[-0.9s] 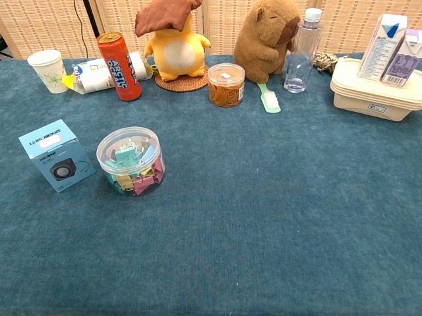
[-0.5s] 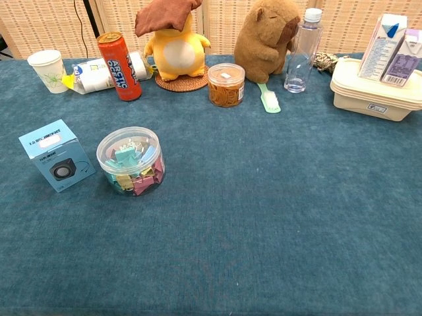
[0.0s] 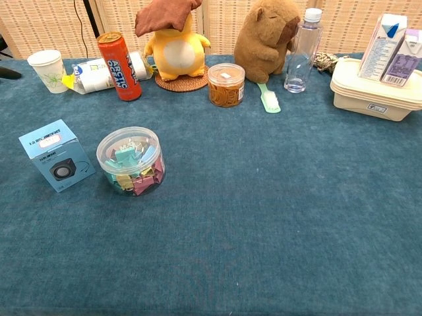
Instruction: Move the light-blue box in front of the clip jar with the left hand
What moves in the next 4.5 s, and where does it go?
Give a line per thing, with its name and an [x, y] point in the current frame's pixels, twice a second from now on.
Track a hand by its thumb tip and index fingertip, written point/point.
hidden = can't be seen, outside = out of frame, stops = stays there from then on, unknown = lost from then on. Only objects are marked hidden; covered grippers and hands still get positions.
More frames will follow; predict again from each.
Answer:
light-blue speaker box: [58, 156] [58, 156] [56, 153] [48, 142] [38, 149] [98, 195] [121, 204] [122, 205] [126, 207] [126, 207]
left robot hand: [0, 151]/[21, 76] [53, 173]/[76, 104] [64, 171]/[79, 126] [55, 164]/[71, 119] [48, 185]/[67, 123] [92, 236]/[137, 177] [113, 243]/[159, 191] [113, 244]/[160, 187] [104, 242]/[164, 153] [89, 228]/[148, 124]

